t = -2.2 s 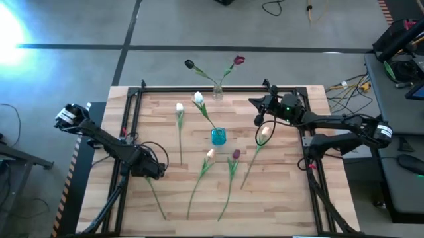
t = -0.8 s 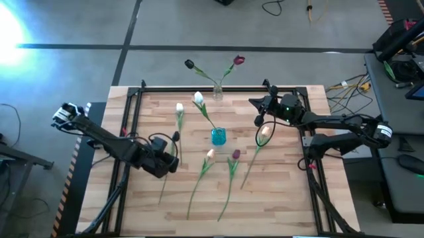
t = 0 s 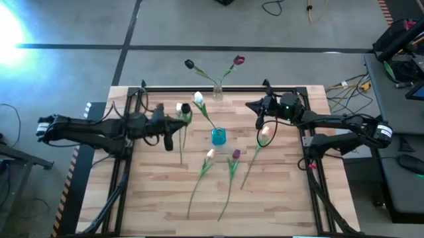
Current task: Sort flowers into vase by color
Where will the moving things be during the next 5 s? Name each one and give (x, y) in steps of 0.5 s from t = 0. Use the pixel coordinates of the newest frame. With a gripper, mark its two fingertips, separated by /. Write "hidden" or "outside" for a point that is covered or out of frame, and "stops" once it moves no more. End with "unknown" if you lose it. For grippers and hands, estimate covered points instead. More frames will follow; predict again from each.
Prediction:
black tulip: (186, 124) (194, 123) (202, 126) (205, 127) (208, 129) (215, 128) (228, 98) (225, 76) (217, 58) stops
white tulip: (206, 113) (206, 113) (206, 113) (206, 113) (206, 113) (206, 113) (218, 109) (217, 108) (213, 108) stops
robot's left gripper: (186, 122)/(186, 122) (198, 125)/(198, 125) (204, 126)/(204, 126) (209, 129)/(209, 129) (210, 129)/(210, 129) (212, 127)/(212, 130) (205, 127)/(205, 132) (200, 127)/(200, 131) stops
robot's right gripper: (245, 103)/(245, 103) (237, 115)/(237, 111) (228, 130)/(227, 121) (210, 127)/(209, 118) (205, 128)/(204, 122) (209, 123)/(209, 123) (224, 89)/(224, 89) (216, 69)/(216, 68) (213, 53)/(214, 53) stops

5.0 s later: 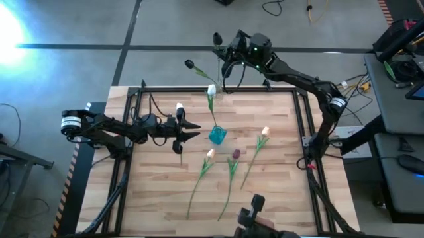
black tulip: (218, 56) (218, 61) (218, 66) (220, 71) (223, 76) (224, 78) stops
robot's right gripper: (214, 50)/(214, 50) (214, 53)/(214, 53) (212, 59)/(215, 55) (216, 60)/(219, 55) (217, 66)/(224, 58) (213, 62)/(220, 52) (219, 82)/(220, 81) (237, 124)/(238, 124) (236, 154)/(237, 154) (230, 166)/(234, 164) (227, 167)/(234, 165)

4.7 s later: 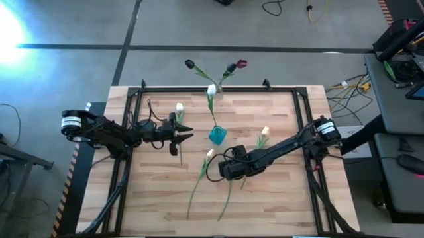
purple tulip: (231, 182) (231, 182) (235, 180) (240, 167) (237, 133) (231, 97) (227, 67) (216, 56) (212, 59) (211, 68) (211, 81)
robot's left gripper: (193, 130)/(194, 134) (193, 129)/(194, 134) (193, 129)/(194, 134) (192, 131)/(192, 135) (190, 128)/(191, 132) (192, 117)/(192, 121) (192, 111)/(192, 111) stops
robot's right gripper: (229, 166)/(235, 165) (227, 165)/(234, 164) (230, 161)/(232, 161) (227, 152)/(228, 152) (228, 120)/(229, 120) (220, 88)/(220, 88) (228, 53)/(228, 53) (214, 46)/(214, 46) (209, 48)/(209, 48) (206, 55)/(206, 55) (206, 58)/(208, 56)

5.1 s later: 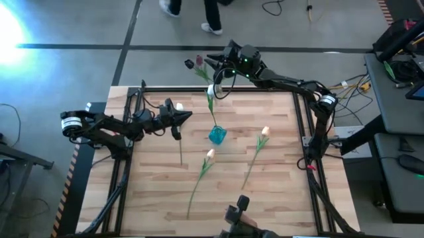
robot's left gripper: (192, 113)/(192, 113) (193, 113)/(193, 113) (193, 114)/(193, 114) (202, 106)/(202, 106) (211, 93)/(212, 95) (210, 86)/(214, 88) (210, 83)/(213, 85) (210, 84)/(210, 85) (210, 87)/(210, 87) (207, 85)/(207, 85) (204, 81)/(204, 81)
robot's right gripper: (206, 59)/(208, 55) (209, 56)/(212, 51) (225, 71)/(225, 70) (238, 94)/(238, 94) (242, 97)/(242, 97) stops

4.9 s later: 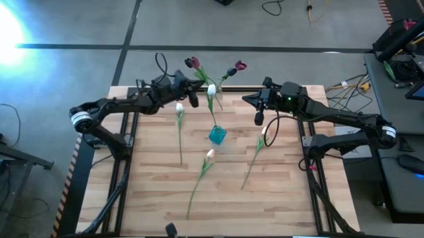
purple tulip: (208, 81) (208, 76) (210, 72) (212, 69) (215, 65) (216, 67) (216, 75) (217, 82) (219, 87) stops
robot's left gripper: (204, 81)/(204, 81) (202, 79)/(202, 79) (208, 68)/(208, 68) (204, 56)/(204, 56) (209, 59)/(209, 59) (215, 67)/(215, 67) (214, 67)/(214, 69) (212, 68)/(214, 74) (202, 78)/(204, 85) (187, 100)/(189, 106) (186, 107)/(188, 113)
robot's right gripper: (242, 97)/(242, 97) (242, 97)/(242, 97) (242, 97)/(242, 97) (242, 97)/(242, 97) (242, 97)/(242, 97) (242, 97)/(242, 97) (242, 97)/(242, 97) (242, 97)/(242, 97) (243, 97)/(243, 97) (251, 114)/(251, 114) (258, 133)/(261, 132)

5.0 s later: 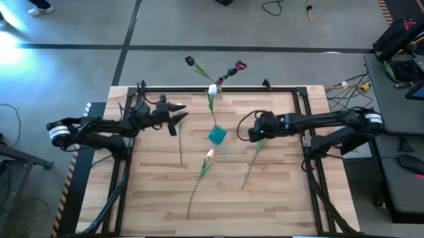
peach tulip: (256, 155) (256, 155) (258, 149) (237, 124) (228, 116) (225, 115) (218, 116) (215, 116) (214, 115) (210, 118) (207, 121)
robot's left gripper: (186, 107)/(188, 113) (188, 110)/(190, 116) (189, 112)/(191, 115) (190, 112)/(190, 114) (190, 111)/(191, 113) (190, 111)/(191, 113) (190, 111)/(191, 114) (190, 112)/(191, 114) (190, 112)/(191, 115) (190, 112)/(191, 114) (189, 116)/(191, 118)
robot's right gripper: (258, 133)/(261, 132) (256, 146)/(263, 146) (256, 134)/(256, 134) (229, 112)/(229, 112) (226, 111)/(226, 111) (224, 110)/(224, 110) (216, 111)/(216, 111) (214, 110)/(214, 110) (214, 113)/(215, 109) (216, 115)/(219, 108) (226, 117)/(229, 110)

